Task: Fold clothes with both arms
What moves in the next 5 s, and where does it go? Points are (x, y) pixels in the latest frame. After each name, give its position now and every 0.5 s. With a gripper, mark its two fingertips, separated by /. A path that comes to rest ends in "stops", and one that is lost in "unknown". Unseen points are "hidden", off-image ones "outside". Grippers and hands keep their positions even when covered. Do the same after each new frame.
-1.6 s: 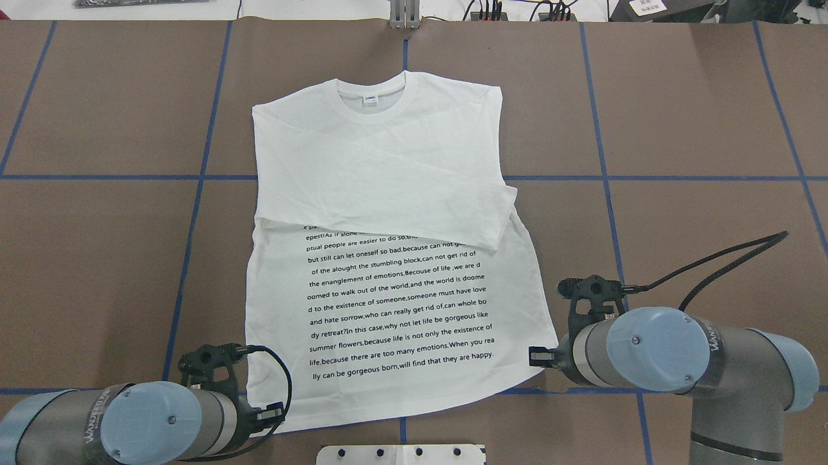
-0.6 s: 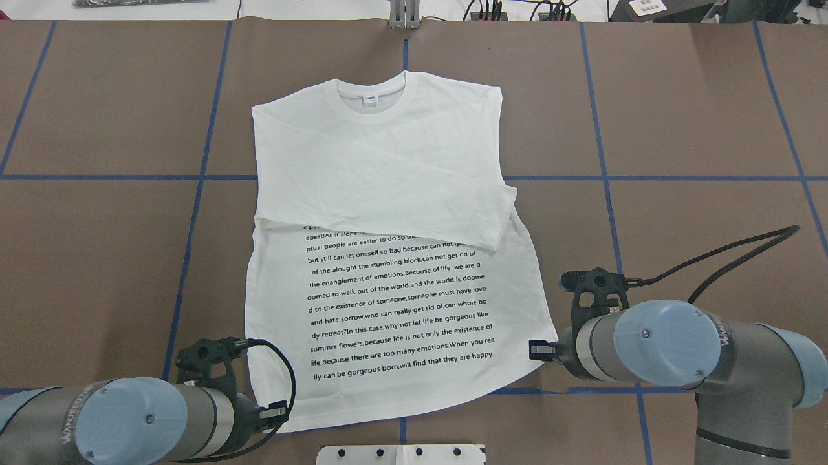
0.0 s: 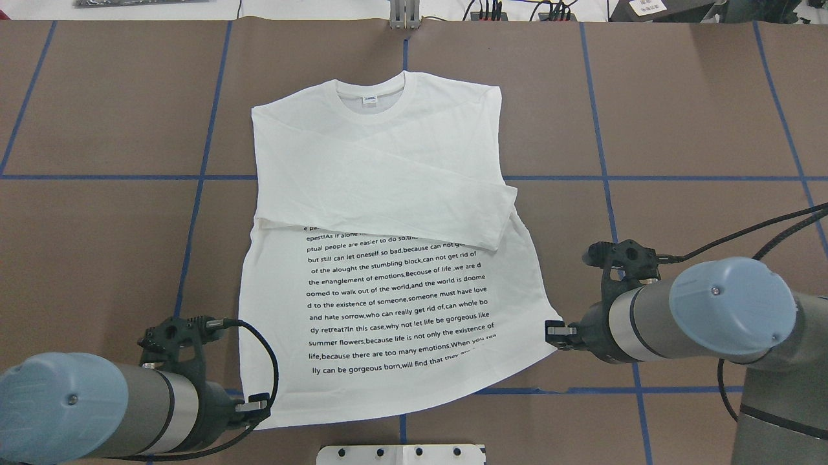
white printed T-shirt: (391, 251) (388, 283) (385, 314) (382, 306) (380, 283) (377, 259) (373, 245) (368, 237) (366, 226) (362, 221) (356, 215)
robot's left gripper: (255, 416)/(257, 416) (243, 427)/(245, 427) outside outside (211, 404)/(213, 404) (226, 295)/(228, 294) (204, 222)/(205, 222) (211, 199)/(213, 199) (209, 184)/(211, 183) (209, 174)/(210, 174) (201, 163)/(202, 162)
robot's right gripper: (560, 344)/(561, 344) (586, 377)/(586, 377) (596, 429)/(596, 429) (589, 386)/(590, 386) (559, 296)/(559, 296) (544, 222)/(544, 222) (516, 175)/(516, 176) (499, 136)/(500, 136) (488, 116)/(489, 117) stops

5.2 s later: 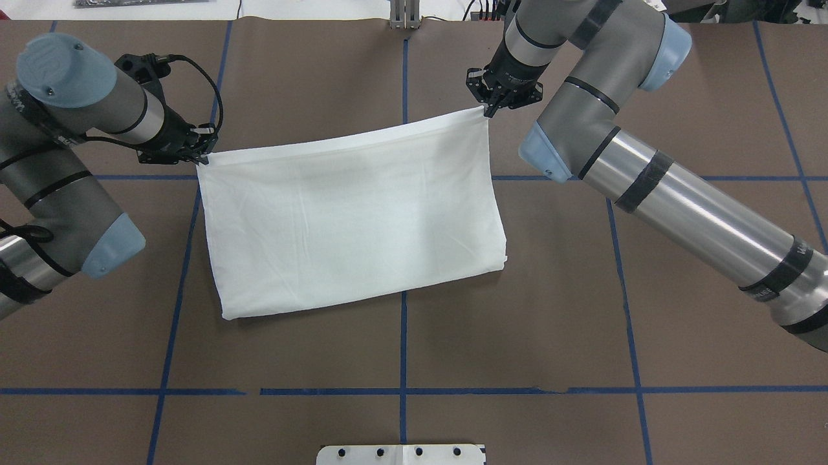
white printed T-shirt: (354, 213) (357, 217) (359, 220) (360, 221) (360, 221) (360, 221) (360, 221) (360, 221) (362, 221) (384, 225) (431, 272)
robot's left gripper: (204, 159)/(206, 159) (210, 157)/(211, 157) (207, 157)/(221, 153) (190, 159)/(235, 145) (190, 155)/(238, 140) (191, 150)/(239, 135) (190, 143)/(239, 129) stops
robot's right gripper: (486, 113)/(486, 114) (479, 115)/(480, 115) (475, 117)/(476, 118) (464, 114)/(495, 120) (472, 144)/(518, 152) (490, 227)/(537, 232) (483, 261)/(528, 264) (477, 272)/(516, 274) (497, 266)/(500, 266) (531, 253)/(533, 253) (599, 298)/(601, 298)

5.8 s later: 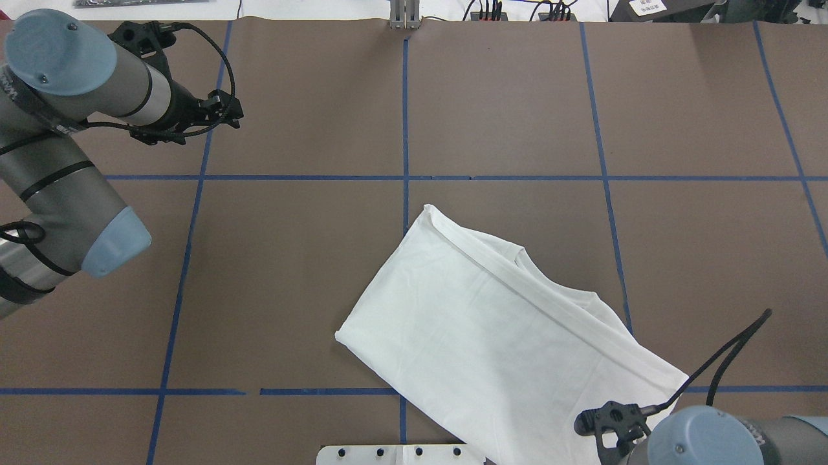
white printed T-shirt: (510, 354) (514, 365) (516, 369) (516, 369) (516, 369) (516, 369) (516, 369) (512, 365) (506, 358) (472, 321) (431, 276)
robot's left gripper: (185, 138)/(235, 124) (188, 138)/(238, 124) (239, 190)/(289, 176) (310, 312)/(358, 292) (328, 349)/(375, 329) (339, 346)/(378, 329) (343, 346)/(379, 330) (353, 343)/(372, 335) (351, 317)/(355, 316) (333, 249)/(337, 247) (322, 168)/(325, 167)
robot's right gripper: outside outside (514, 430)/(571, 432) (511, 311)/(566, 323) (516, 273)/(570, 289) (519, 266)/(573, 282) (519, 261)/(574, 279) (519, 258)/(573, 275) (521, 252)/(576, 270) (518, 244)/(572, 262) (513, 236)/(566, 254)

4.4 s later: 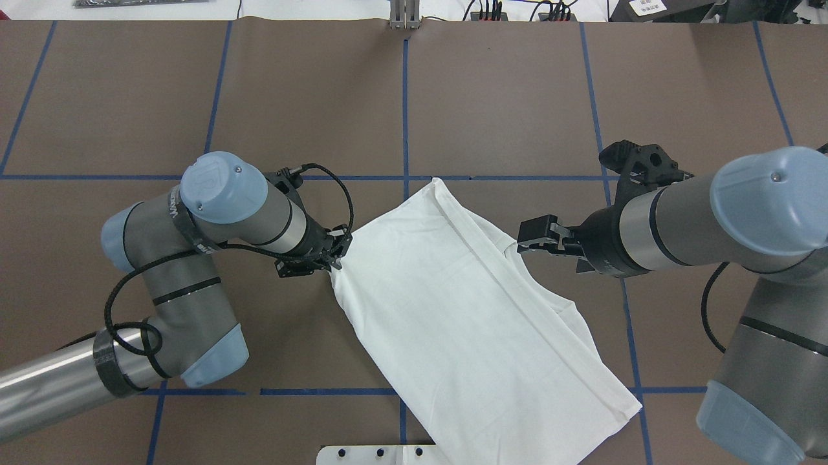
white printed T-shirt: (481, 331) (439, 286) (413, 244) (406, 223) stops
robot's left gripper: (335, 266)/(338, 264) (325, 184)/(328, 183) (326, 128)/(330, 126) (338, 103)/(342, 102) (320, 85)/(343, 78) (280, 92)/(322, 81) (237, 121)/(283, 111) (235, 142)/(284, 133) (237, 145)/(285, 137) stops
robot's right gripper: (520, 247)/(574, 265) (513, 237)/(566, 255) (513, 234)/(566, 253) (512, 234)/(565, 252) (514, 235)/(567, 251) (499, 242)/(554, 245) (470, 280)/(522, 271) (458, 306)/(507, 289) (450, 319)/(496, 301) (455, 328)/(500, 310) (467, 332)/(512, 314)

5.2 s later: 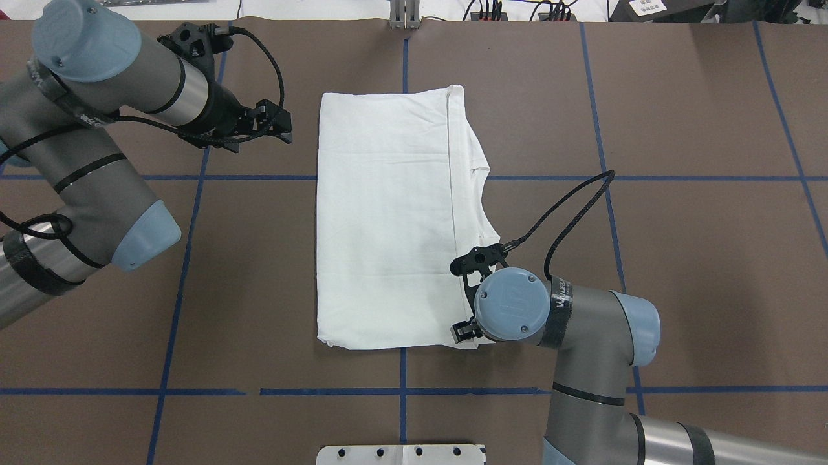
robot's left gripper: (240, 147)/(288, 139) (247, 153)/(295, 146) (251, 158)/(299, 150) (252, 159)/(300, 152) (271, 200)/(318, 189) (311, 292)/(357, 273) (309, 334)/(354, 311) (304, 339)/(346, 318) (314, 356)/(351, 338) (316, 345)/(346, 331) (314, 338)/(345, 323)
robot's right gripper: (472, 331)/(517, 313) (487, 323)/(533, 307) (522, 325)/(569, 310) (517, 306)/(566, 291) (495, 287)/(546, 275) (492, 266)/(545, 259) (494, 259)/(547, 253) (495, 256)/(548, 251) stops

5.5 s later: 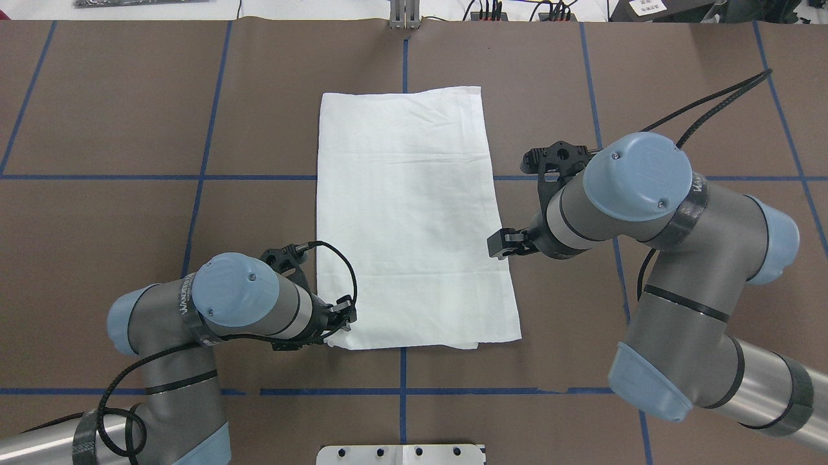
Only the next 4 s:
robot's left gripper: (319, 338)/(348, 324) (336, 333)/(342, 330) (341, 330)/(344, 329) stops
robot's right gripper: (501, 254)/(554, 249) (501, 254)/(554, 249) (490, 263)/(544, 266) (462, 292)/(512, 314) (445, 302)/(489, 329) (451, 306)/(492, 335) (454, 308)/(493, 339) (459, 311)/(498, 342) (460, 318)/(499, 349)

